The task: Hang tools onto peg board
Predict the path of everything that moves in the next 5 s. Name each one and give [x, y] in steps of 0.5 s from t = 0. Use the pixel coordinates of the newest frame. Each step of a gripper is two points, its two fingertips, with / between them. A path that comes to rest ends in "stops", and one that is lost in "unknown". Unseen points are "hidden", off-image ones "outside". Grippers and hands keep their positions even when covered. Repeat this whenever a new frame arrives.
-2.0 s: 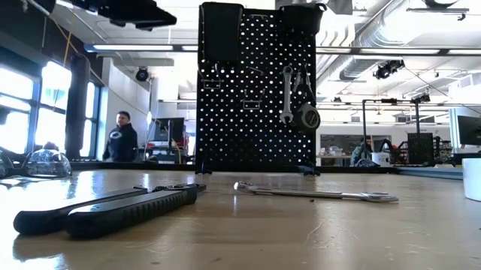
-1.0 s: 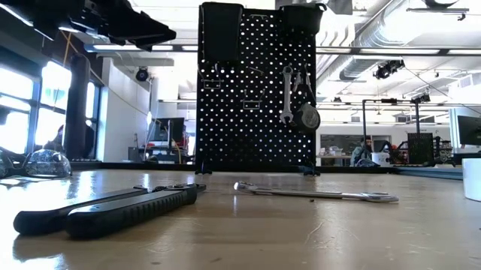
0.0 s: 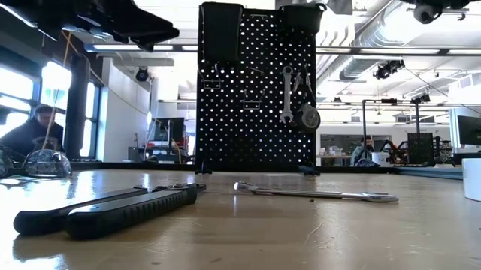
silver combination wrench: [422, 0] [377, 23] [315, 37] [247, 49] [209, 63] [200, 71] [195, 53] [195, 16] [194, 4] [193, 7] [197, 19]
robot's left gripper: [179, 33]/[173, 29] [188, 50]/[184, 46] [184, 68]/[181, 65] [179, 70]/[176, 68] [179, 71]/[177, 69] [178, 75]/[175, 73] [179, 52]/[174, 45] [163, 43]/[156, 33] [196, 47]/[188, 33] [214, 40]/[207, 27] [211, 50]/[210, 50]
robot's right gripper: [398, 0]/[398, 0] [360, 40]/[360, 40] [299, 48]/[299, 48] [232, 67]/[232, 67] [196, 80]/[196, 80] [191, 87]/[191, 87] [180, 64]/[180, 64] [184, 15]/[184, 15] [183, 8]/[183, 8] [182, 17]/[182, 17] [183, 37]/[184, 38]

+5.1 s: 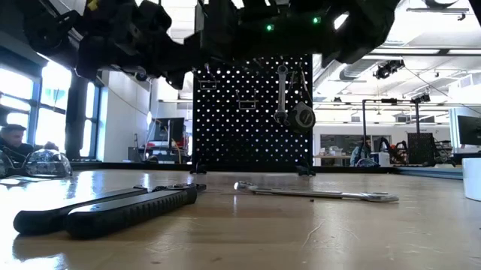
silver combination wrench: [200, 27] [196, 56] [199, 78] [203, 87] [204, 92] [207, 96] [209, 101] [207, 103] [213, 103] stops
robot's left gripper: [210, 59]/[210, 59] [204, 84]/[204, 84] [206, 113]/[206, 113] [207, 114]/[207, 114] [206, 117]/[206, 117] [210, 119]/[210, 118] [211, 126]/[211, 126] [209, 127]/[210, 126] [206, 134]/[208, 132] [204, 145]/[206, 142] [197, 157]/[198, 152]
robot's right gripper: [185, 47]/[190, 50] [203, 49]/[215, 54] [215, 29]/[227, 34] [218, 35]/[230, 39] [218, 35]/[230, 39] [218, 35]/[230, 39] [218, 34]/[230, 39] [219, 41]/[231, 45] [248, 74]/[257, 78] [321, 137]/[318, 137] [343, 184]/[339, 176]

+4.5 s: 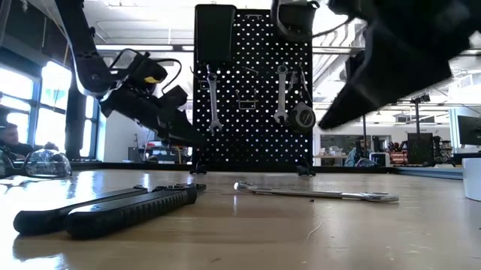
silver combination wrench: [316, 194] [316, 194] [316, 194] [316, 194] [316, 194] [314, 183] [314, 181] [314, 180] [315, 180] [316, 179] [307, 160]
robot's left gripper: [204, 145]/[206, 142] [197, 157]/[198, 152] [199, 147]/[192, 138] [214, 125]/[206, 121] [226, 158]/[223, 158] [252, 183]/[249, 183] [253, 191]/[250, 191] [252, 192]/[249, 192] [254, 190]/[251, 190] [259, 179]/[256, 179] [244, 100]/[238, 96]
robot's right gripper: [321, 137]/[318, 137] [343, 184]/[339, 176] [365, 187]/[359, 177] [363, 185]/[358, 175] [363, 185]/[359, 176] [372, 183]/[368, 175] [371, 179]/[368, 171] [341, 203]/[341, 194] [338, 216]/[337, 211] [338, 215]/[338, 209] [318, 190]/[322, 186]

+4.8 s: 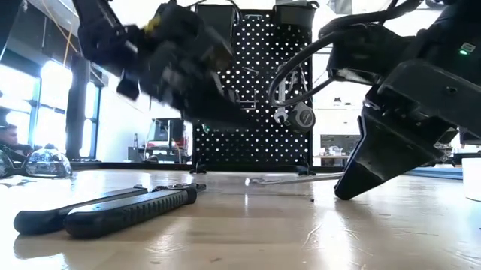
silver combination wrench: [317, 178] [292, 133] [267, 89] [242, 59] [228, 43] [223, 37] [221, 36] [219, 46] [216, 70] [207, 82] [202, 79]
robot's left gripper: [258, 129]/[256, 127] [218, 86]/[208, 80] [203, 57]/[201, 46] [186, 60]/[185, 47] [195, 63]/[195, 47] [220, 48]/[220, 31] [231, 51]/[233, 35] [238, 31]/[238, 30] [232, 54]/[232, 54] [217, 73]/[217, 73] [211, 76]/[211, 76]
robot's right gripper: [335, 206]/[337, 201] [293, 161]/[298, 158] [274, 107]/[281, 105] [244, 78]/[252, 76] [230, 60]/[238, 58] [226, 54]/[234, 52] [227, 57]/[235, 54] [229, 59]/[237, 56] [233, 71]/[253, 65] [228, 81]/[248, 76] [224, 85]/[242, 84]

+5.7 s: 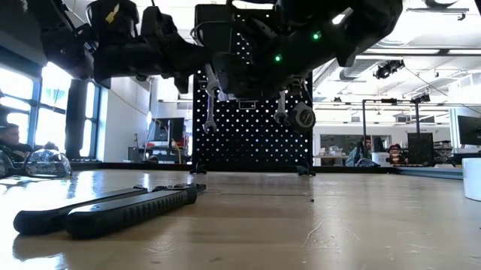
silver combination wrench: [208, 65] [208, 64] [204, 80] [198, 94] [192, 96] [185, 95] [186, 94] [189, 96] [189, 102] [194, 102] [194, 102]
robot's left gripper: [220, 56]/[220, 56] [221, 55]/[221, 55] [220, 75]/[220, 75] [213, 91]/[213, 91] [205, 91]/[205, 91] [199, 91]/[199, 91] [199, 89]/[199, 89] [201, 93]/[201, 93] [200, 103]/[200, 103] [201, 103]/[201, 100] [192, 109]/[192, 102]
robot's right gripper: [219, 101]/[236, 102] [214, 101]/[230, 103] [221, 110]/[238, 108] [235, 111]/[252, 104] [241, 121]/[258, 113] [242, 122]/[258, 114] [240, 121]/[256, 113] stops

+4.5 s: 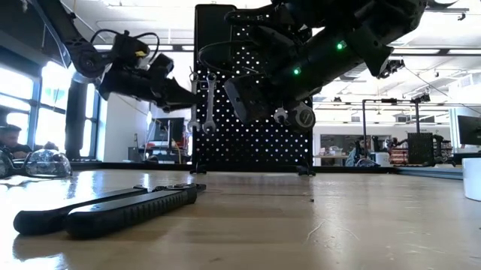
white tape roll: [475, 179] [475, 179] [475, 179] [475, 179] [475, 179] [475, 179] [475, 179] [475, 179] [475, 179] [461, 180] [439, 182]
robot's left gripper: [201, 103]/[201, 100] [192, 109]/[192, 102] [173, 98]/[174, 89] [167, 95]/[162, 82] [161, 107]/[152, 92] [153, 113]/[143, 97] [155, 107]/[145, 91] [155, 104]/[143, 90] [155, 94]/[140, 80] [150, 99]/[133, 85] [150, 99]/[134, 84]
robot's right gripper: [236, 117]/[253, 112] [238, 119]/[254, 112] [248, 138]/[263, 129] [276, 169]/[287, 158] [324, 119]/[329, 117] [397, 113]/[394, 116] outside outside outside outside [378, 193]/[386, 189]

